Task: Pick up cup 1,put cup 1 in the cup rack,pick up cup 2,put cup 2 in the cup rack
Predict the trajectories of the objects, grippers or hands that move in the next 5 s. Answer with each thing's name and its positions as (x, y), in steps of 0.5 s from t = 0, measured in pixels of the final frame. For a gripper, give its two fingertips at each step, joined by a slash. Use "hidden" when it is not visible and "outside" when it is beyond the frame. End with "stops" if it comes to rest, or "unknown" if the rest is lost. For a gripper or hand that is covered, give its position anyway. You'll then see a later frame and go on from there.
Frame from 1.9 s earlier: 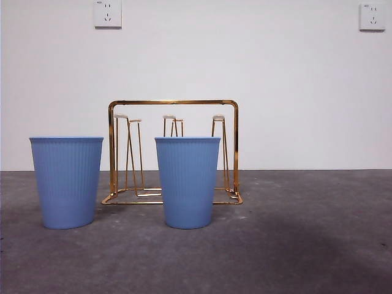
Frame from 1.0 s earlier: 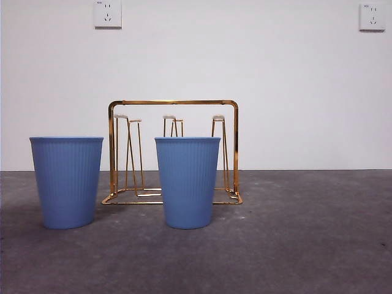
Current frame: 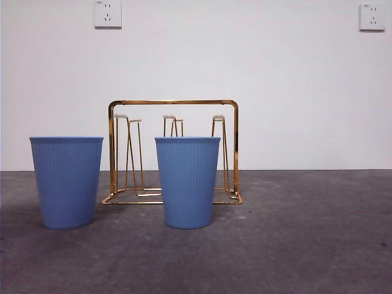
blue ribbed cup: (187, 180) (187, 180) (187, 180) (188, 179) (191, 175) (187, 129) hidden hidden hidden hidden hidden
right gripper: outside outside (235, 22)/(284, 61) (204, 113)/(252, 128) (212, 142)/(233, 151) (213, 116)/(220, 122) outside outside outside outside outside

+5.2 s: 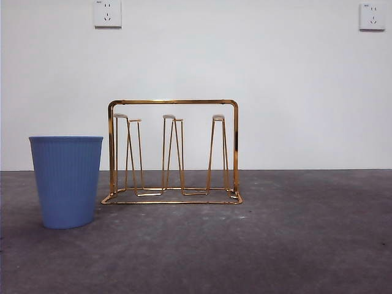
blue ribbed cup: hidden hidden hidden hidden hidden (227, 2) (225, 22) (222, 51) (223, 78) (223, 101) (223, 125)
left gripper: outside outside outside outside outside outside outside (200, 53)/(243, 51) (202, 73)/(244, 71) (202, 97)/(243, 95) (203, 120)/(243, 118)

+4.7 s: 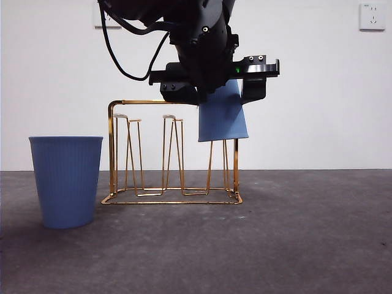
blue ribbed cup: (221, 109) (225, 139) (228, 151) (229, 150) (229, 150) (224, 148) stops
left gripper: (201, 105)/(241, 104) (205, 133)/(245, 132) (208, 144)/(248, 142) (207, 154)/(258, 153) (207, 172)/(266, 171) (193, 167)/(257, 166) (212, 122)/(284, 100) outside outside outside outside

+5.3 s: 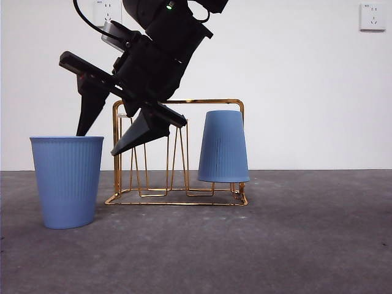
blue ribbed cup: (67, 180) (63, 166) hidden hidden hidden hidden hidden hidden hidden hidden hidden
right gripper: (76, 140)/(112, 154) (96, 158)/(102, 162) outside outside outside outside outside outside outside outside outside

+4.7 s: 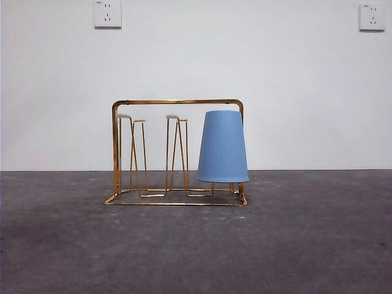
blue ribbed cup: hidden hidden (116, 12) (117, 27) (117, 56) (121, 88) (125, 123) (128, 145) (126, 148) stops
left gripper: outside outside outside (96, 26)/(144, 26) (97, 50)/(144, 51) (101, 84)/(147, 84) (106, 117)/(150, 118) (109, 138)/(152, 140) (103, 153)/(150, 154) (92, 157)/(145, 157) (82, 132)/(137, 123)

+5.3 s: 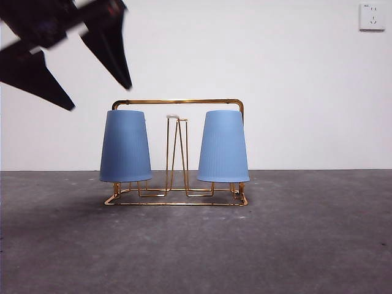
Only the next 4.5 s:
left gripper: (73, 110)/(130, 89) (53, 58)/(99, 11) outside outside outside outside outside outside outside outside

